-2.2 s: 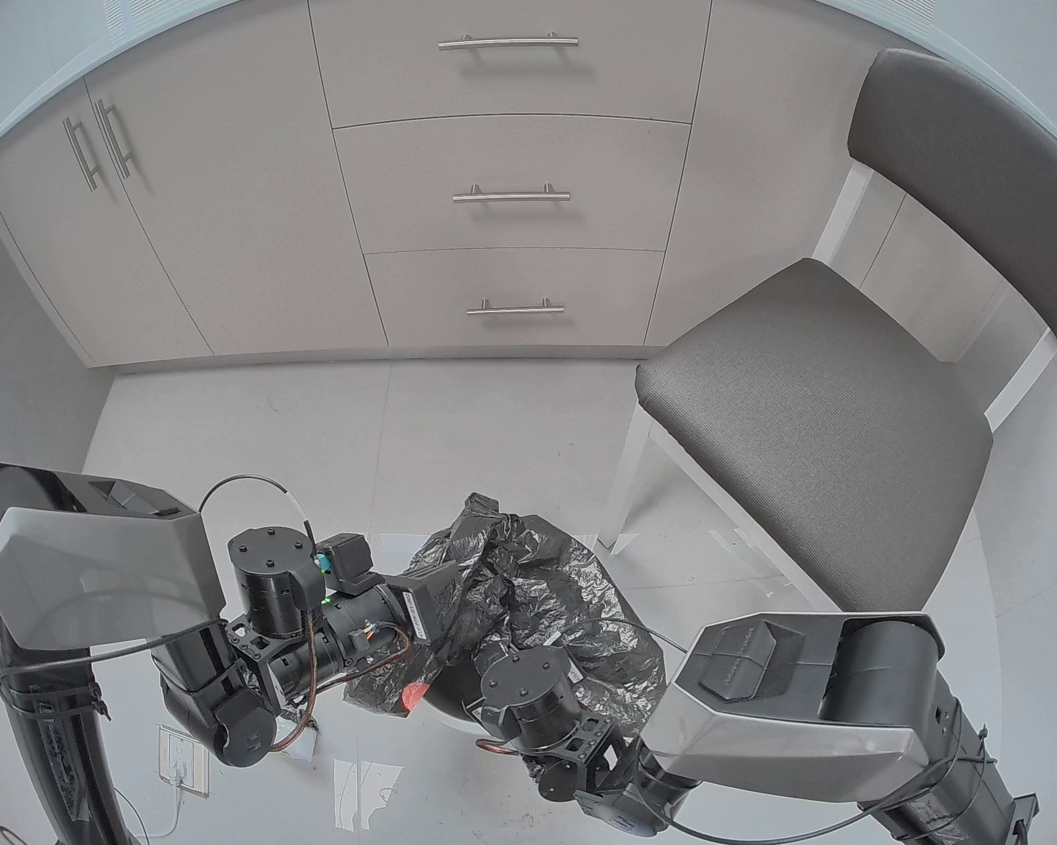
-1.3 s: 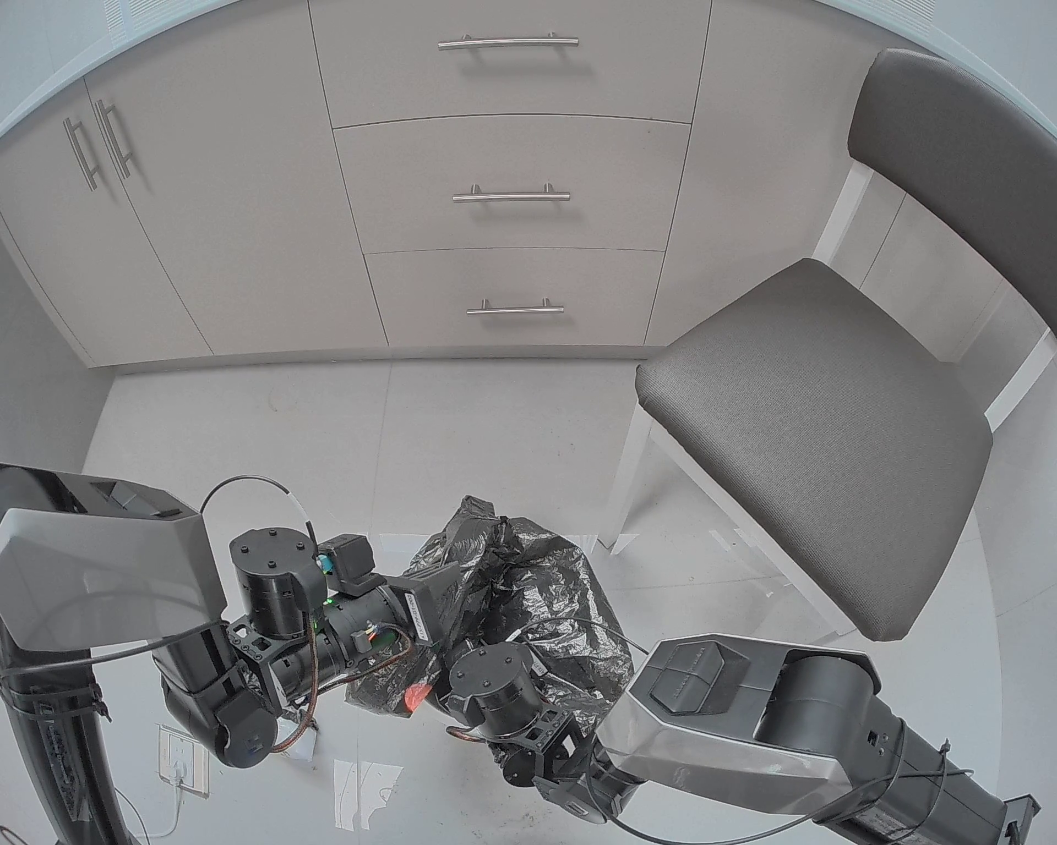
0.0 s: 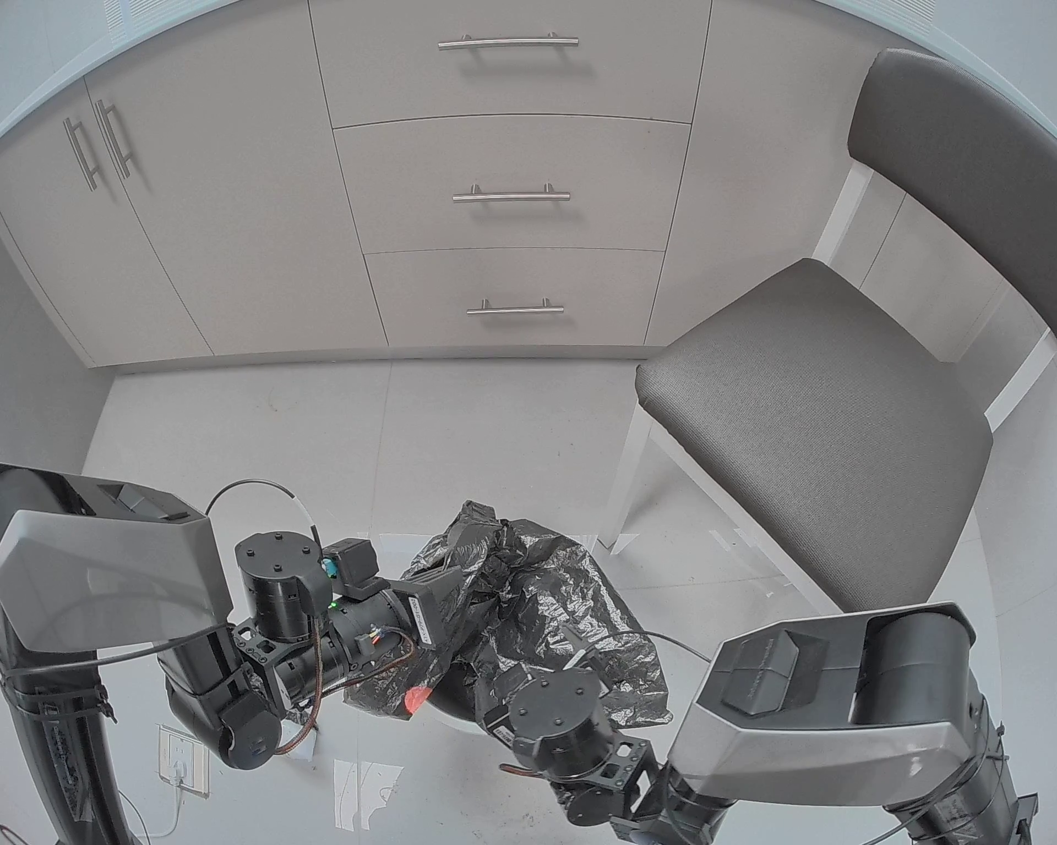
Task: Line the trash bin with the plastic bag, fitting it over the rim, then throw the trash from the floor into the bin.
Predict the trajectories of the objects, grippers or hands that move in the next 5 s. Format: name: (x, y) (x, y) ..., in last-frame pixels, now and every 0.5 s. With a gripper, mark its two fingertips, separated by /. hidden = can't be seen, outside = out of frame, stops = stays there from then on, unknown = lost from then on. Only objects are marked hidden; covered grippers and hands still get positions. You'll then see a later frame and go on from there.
black plastic bag: (514, 622) (515, 625) (516, 629) (517, 631) (518, 632) (517, 631) (509, 625) (494, 616) (483, 614) stops
robot's right gripper: (481, 673)/(558, 622) (582, 657)/(664, 610) (638, 682)/(718, 639) (665, 708)/(743, 662) (681, 727)/(757, 679) (672, 728)/(748, 682) (624, 681)/(700, 641) (584, 639)/(662, 597) (538, 614)/(618, 573) (507, 637)/(581, 594) (525, 650)/(597, 606)

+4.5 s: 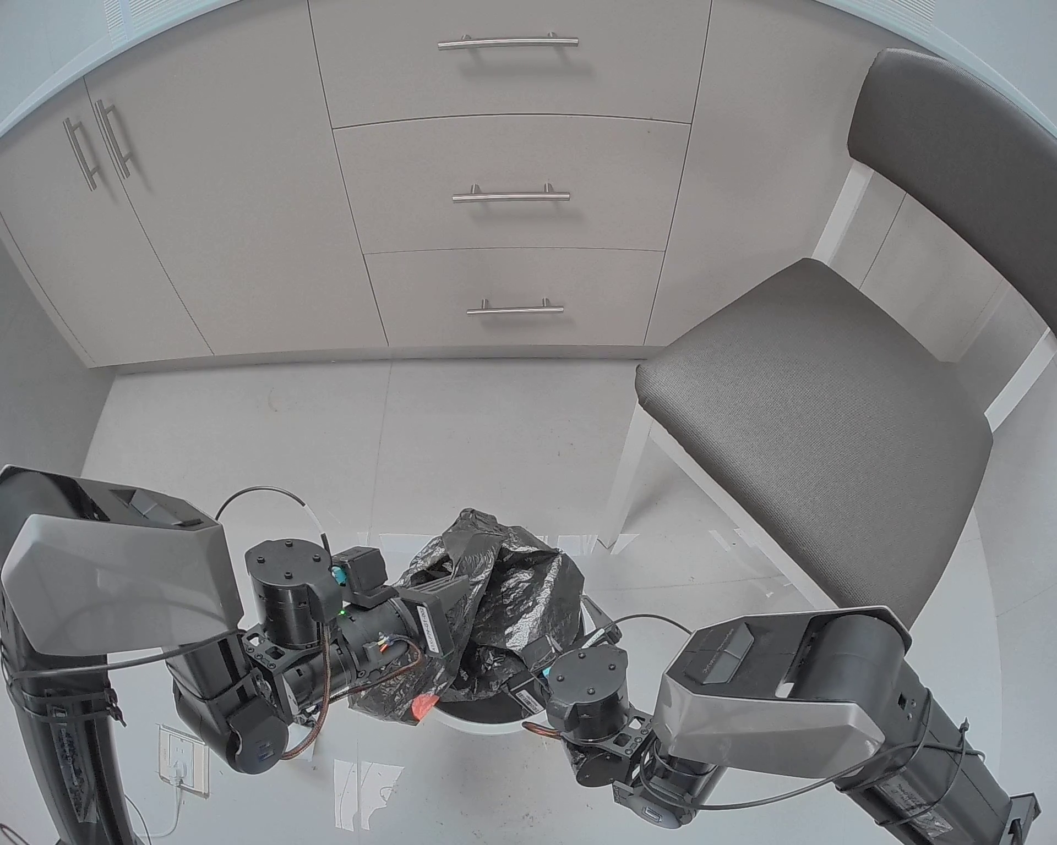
black plastic bag: (477, 614) (480, 617) (489, 629) stops
robot's right gripper: (507, 637)/(581, 594) (525, 650)/(597, 606) (591, 694)/(664, 646) (597, 683)/(677, 634) (578, 640)/(666, 596) (530, 651)/(615, 606) (524, 634)/(602, 595) (535, 658)/(609, 617) (547, 696)/(621, 649) (537, 659)/(621, 612) (558, 607)/(637, 572)

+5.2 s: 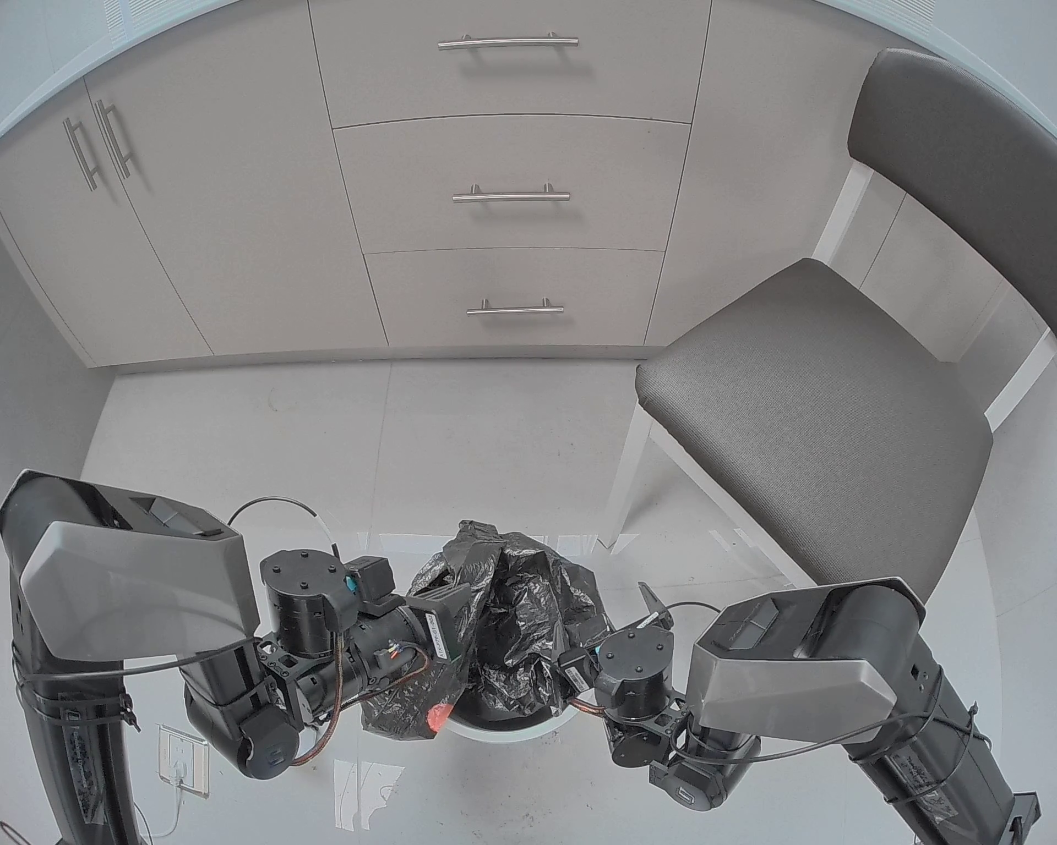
robot's left gripper: (464, 587)/(468, 587) (464, 586)/(468, 586) (466, 587)/(469, 587) (483, 605)/(487, 606) (514, 656)/(518, 657) (520, 669)/(524, 671) (472, 660)/(540, 685) (462, 664)/(539, 701) (457, 670)/(532, 708) (463, 664)/(542, 707) (469, 685)/(544, 726)
robot's right gripper: (562, 616)/(639, 581) (562, 634)/(635, 598) (558, 646)/(631, 608) (561, 650)/(640, 604) (616, 604)/(702, 563) (620, 584)/(708, 545) (619, 590)/(708, 551) (619, 592)/(707, 554) (623, 599)/(711, 559) stops

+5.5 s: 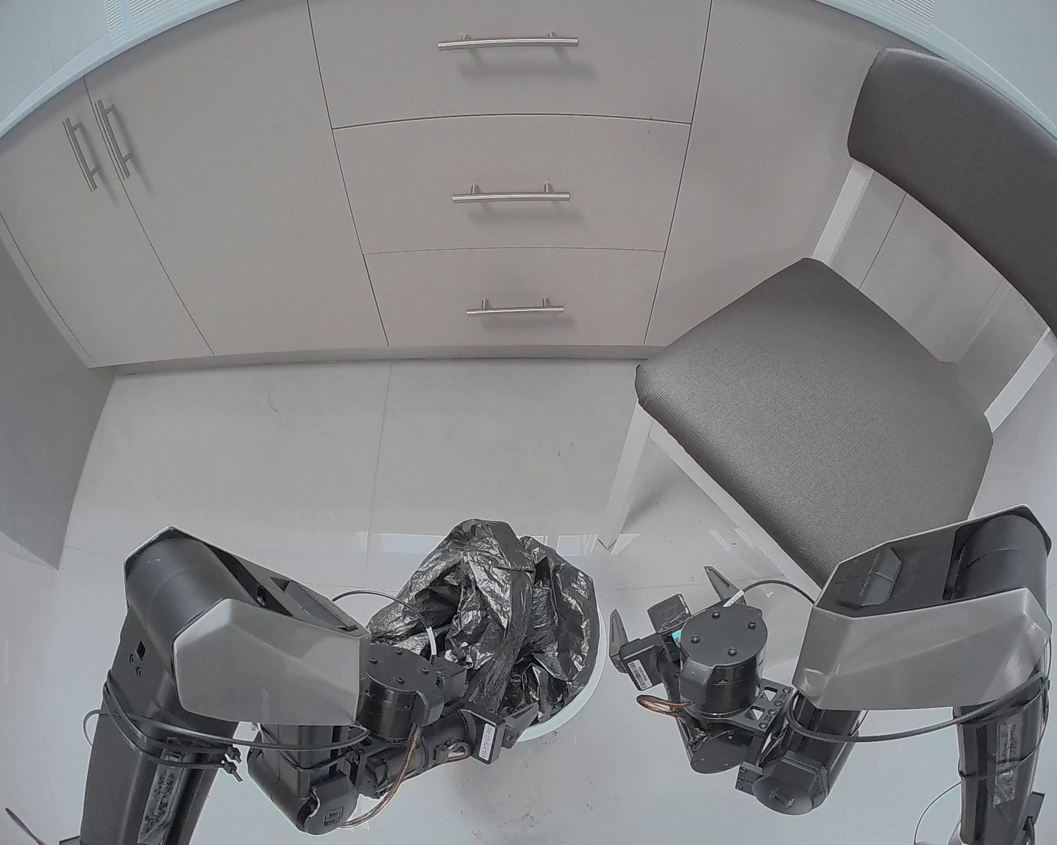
black plastic bag: (489, 632) (487, 639) (486, 646) (484, 652) stops
robot's left gripper: (469, 676)/(534, 707) (501, 705)/(504, 707) (540, 748)/(543, 750) (546, 766)/(549, 768) (537, 776)/(540, 778) stops
robot's right gripper: (619, 605)/(705, 565) (619, 604)/(705, 564) (607, 598)/(698, 558) (588, 583)/(677, 543) (578, 584)/(666, 545) (541, 615)/(627, 569) (551, 608)/(628, 566) (550, 532)/(631, 502) (501, 560)/(583, 530) (457, 607)/(539, 575) (455, 634)/(535, 600)

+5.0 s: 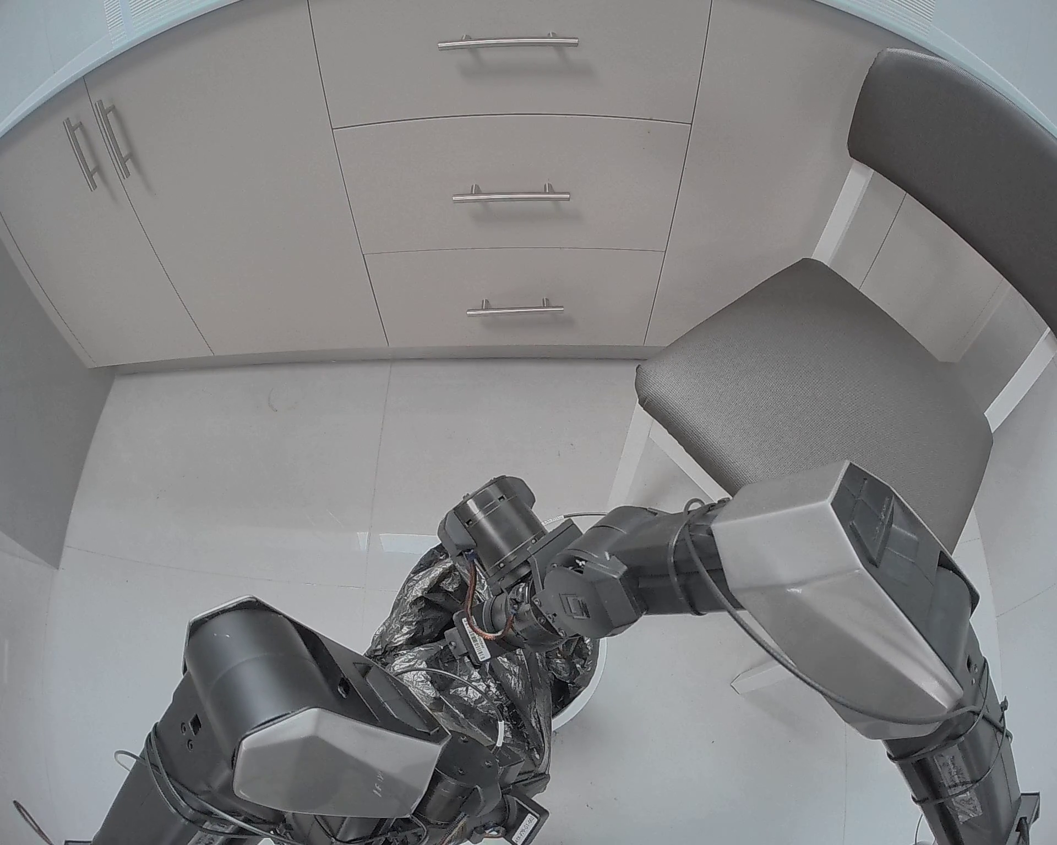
black plastic bag: (482, 657) (482, 657) (482, 657) (484, 659) (494, 665) stops
robot's left gripper: (543, 776)/(546, 778) (541, 774)/(544, 777) (540, 772)/(543, 775) (556, 777)/(559, 779) (579, 779)/(582, 782) (596, 784)/(599, 786) (594, 766)/(598, 768) stops
robot's right gripper: (455, 634)/(535, 600) (466, 630)/(546, 597) (513, 623)/(516, 621) (537, 609)/(540, 608) (554, 572)/(557, 571) (561, 551)/(564, 550) (569, 539)/(572, 538) (582, 522)/(585, 521) (517, 511)/(590, 502) (475, 533)/(559, 518) (490, 579)/(572, 559)

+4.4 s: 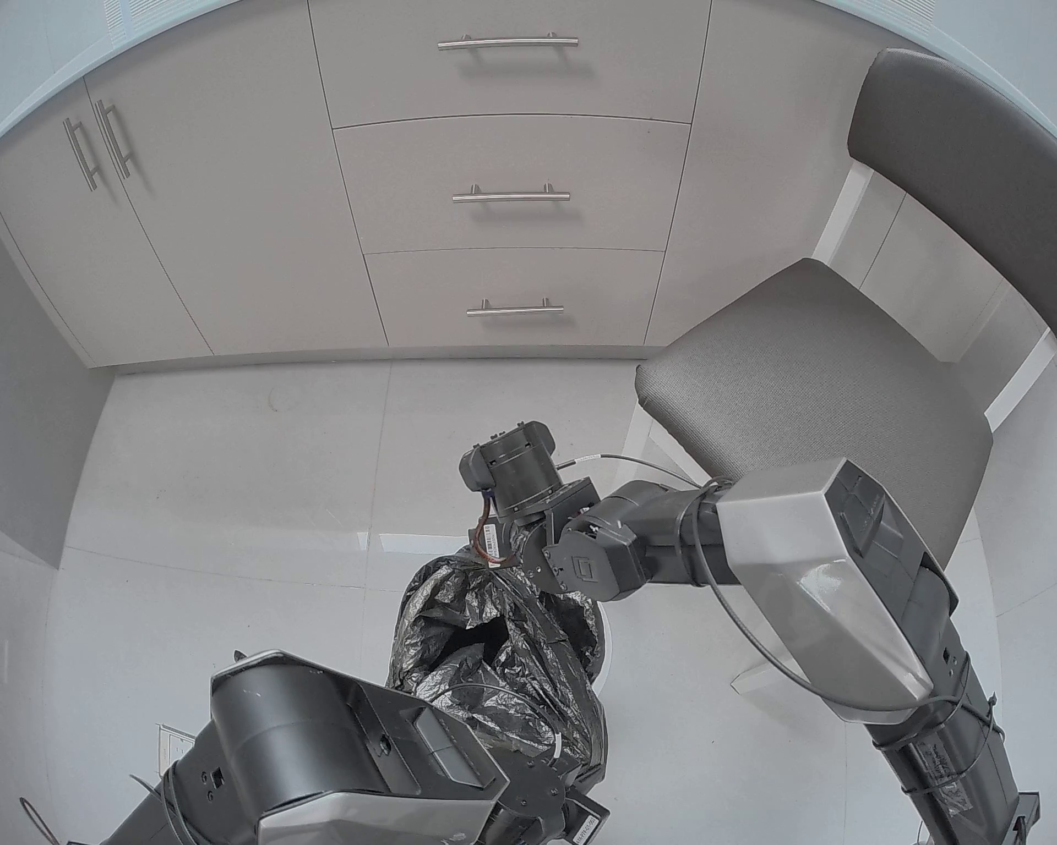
robot's left gripper: (598, 765)/(602, 767) (597, 765)/(601, 767) (596, 764)/(599, 766) (594, 763)/(597, 765) (593, 763)/(596, 765) (593, 764)/(596, 766) (592, 763)/(596, 765) (590, 766)/(594, 768) (564, 758)/(627, 797) stops
robot's right gripper: (484, 524)/(569, 511) (483, 572)/(565, 553) (519, 565)/(600, 543) (543, 536)/(624, 519) (563, 527)/(641, 512) (568, 530)/(645, 516) (572, 545)/(646, 530) (576, 543)/(650, 529) (576, 543)/(650, 529) (579, 541)/(653, 528) (574, 528)/(651, 518)

